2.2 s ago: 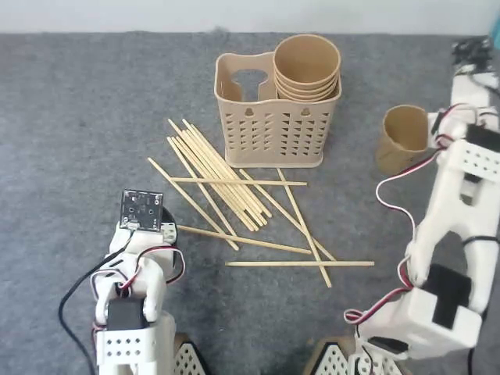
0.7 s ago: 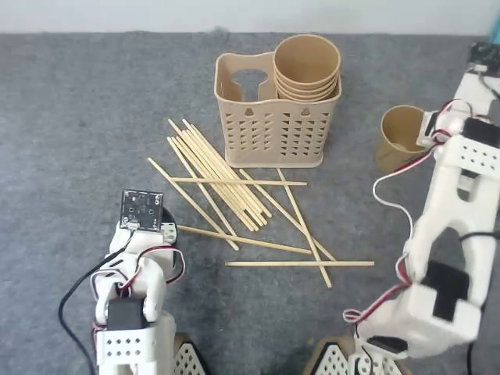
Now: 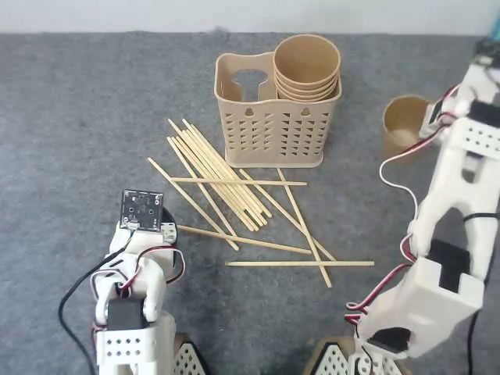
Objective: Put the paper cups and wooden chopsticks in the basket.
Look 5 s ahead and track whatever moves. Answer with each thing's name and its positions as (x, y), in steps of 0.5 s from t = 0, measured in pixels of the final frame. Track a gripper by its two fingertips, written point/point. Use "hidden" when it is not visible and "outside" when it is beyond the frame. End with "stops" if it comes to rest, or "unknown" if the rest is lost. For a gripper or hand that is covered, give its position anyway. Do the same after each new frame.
brown paper cup: (405, 128) (397, 52) (338, 31) (318, 42) (317, 47) (319, 47) (321, 45) (315, 49) (307, 64) stops
left gripper: (153, 217)/(161, 216) (153, 217)/(161, 216) (153, 217)/(161, 216) (153, 217)/(161, 216) (153, 217)/(161, 216) (153, 217)/(161, 216) (153, 217)/(161, 216) (153, 217)/(161, 216) (153, 217)/(161, 216) (148, 209)/(160, 205) (143, 201)/(159, 195)
right gripper: (423, 134)/(429, 136) (419, 65)/(425, 68) (363, 45)/(369, 46) (344, 55)/(350, 55) (348, 58)/(365, 57) (358, 56)/(391, 53) (352, 111)/(381, 107) (339, 70)/(366, 73) (348, 107)/(373, 104) (354, 148)/(373, 146) (359, 190)/(373, 187)

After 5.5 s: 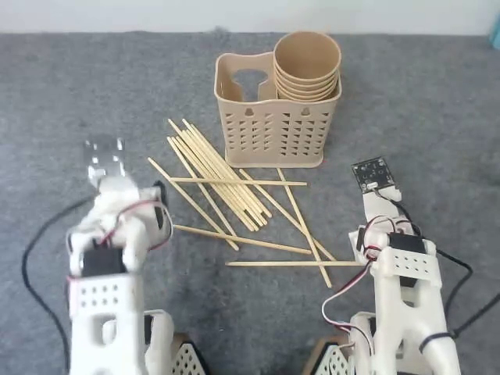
wooden chopstick: (193, 204) (193, 204) (193, 204) (177, 224) (172, 219) (170, 216) (170, 216) (170, 216) (169, 221) (164, 207) (149, 135)
left gripper: (137, 192)/(159, 184) (144, 184)/(166, 173) (148, 187)/(170, 177) (155, 186)/(161, 183) (111, 118)/(117, 115) (103, 112)/(113, 107) (119, 146)/(134, 139) (135, 181)/(156, 170) (148, 189)/(160, 183) (149, 170)/(155, 167) (132, 99)/(141, 96)

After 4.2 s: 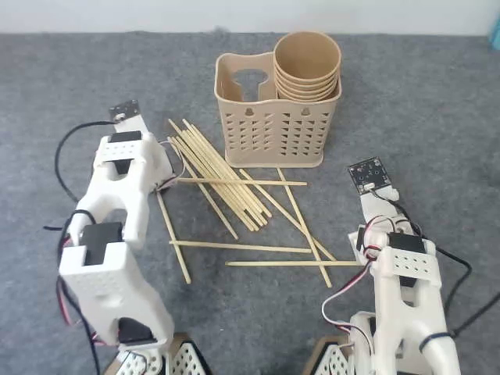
wooden chopstick: (168, 223) (162, 195) (151, 101) (186, 43) (228, 48) (231, 85) (232, 86) (268, 81) stops
wooden chopstick: (241, 247) (242, 234) (240, 246) (240, 246) (240, 246) (240, 246) (240, 246) (240, 246) (240, 246) (240, 246) (237, 251)
wooden chopstick: (238, 181) (238, 181) (238, 181) (238, 181) (238, 181) (238, 181) (238, 181) (238, 181) (238, 181) (238, 181) (229, 206)
wooden chopstick: (212, 184) (212, 184) (212, 184) (212, 184) (212, 184) (212, 184) (212, 184) (212, 184) (212, 184) (212, 184) (204, 194)
left gripper: (154, 190)/(160, 187) (146, 156)/(152, 154) (130, 65)/(140, 63) (154, 6)/(165, 3) (213, 13)/(226, 13) (216, 65)/(243, 65) (177, 117)/(201, 110) (162, 202)/(186, 190) (170, 205)/(195, 191) (178, 207)/(203, 191) (186, 201)/(199, 192)

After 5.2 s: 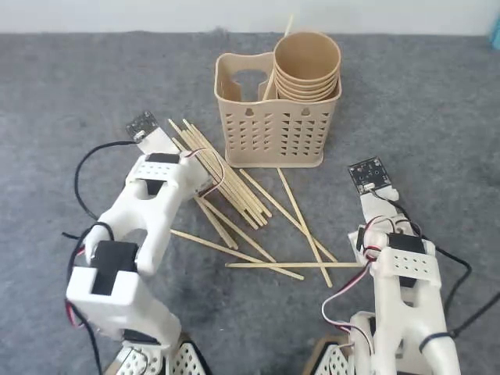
wooden chopstick: (224, 218) (207, 210) (182, 223) (157, 237) (156, 245) stops
wooden chopstick: (195, 196) (177, 189) (137, 156) (97, 123) (139, 105) (204, 60) (247, 55) (264, 75) (263, 83) stops
left gripper: (190, 197)/(197, 193) (171, 184)/(178, 180) (131, 152)/(140, 147) (91, 120)/(102, 114) (140, 107)/(152, 99) (202, 50)/(213, 46) (229, 24)/(252, 25) (205, 72)/(238, 73) (148, 167)/(175, 162) (112, 215)/(134, 203) (75, 221)/(97, 205)
right gripper: (364, 231)/(373, 229) (364, 231)/(373, 229) (364, 231)/(373, 229) (364, 231)/(373, 229) (364, 231)/(373, 229) (364, 231)/(373, 229) (364, 231)/(373, 229) (364, 231)/(373, 229) (357, 233)/(366, 230) (315, 232)/(324, 226) (238, 219)/(249, 210)

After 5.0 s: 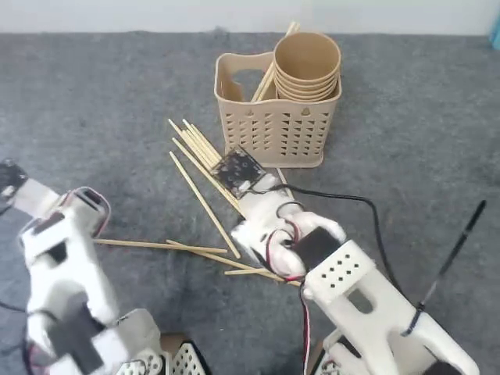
wooden chopstick: (205, 205) (205, 205) (206, 205) (213, 209) (212, 192) (205, 158) (202, 119) (244, 70) (277, 57) (277, 65) (269, 75)
right gripper: (241, 223)/(252, 213) (213, 207)/(227, 196) (197, 204)/(211, 193) (201, 202)/(209, 196) (197, 181)/(203, 176) (195, 148)/(202, 144) (198, 104)/(206, 100) (244, 63)/(254, 61) (275, 55)/(285, 53) stops

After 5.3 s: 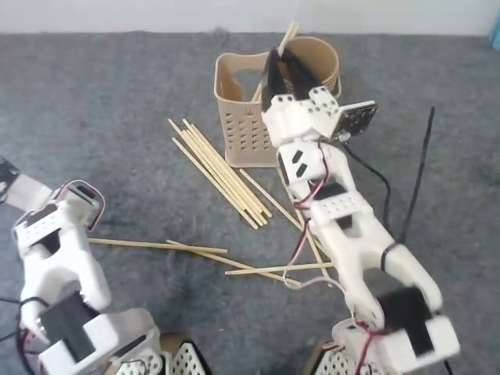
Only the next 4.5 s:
wooden chopstick: (266, 83) (222, 94) (223, 97) (238, 87) (237, 83) stops
wooden chopstick: (263, 83) (221, 84) (223, 87) (247, 75) stops
wooden chopstick: (264, 81) (248, 104) (237, 211) (220, 243) (220, 243) (220, 243) (218, 244) (238, 182) (263, 103) (279, 56)
right gripper: (274, 49)/(285, 48) (270, 110)/(280, 108) (265, 246)/(274, 238) (257, 270)/(269, 260) (224, 231)/(238, 219) (205, 241)/(220, 228) (207, 237)/(214, 231) (233, 167)/(240, 163) (265, 80)/(274, 76) (284, 27)/(294, 24)

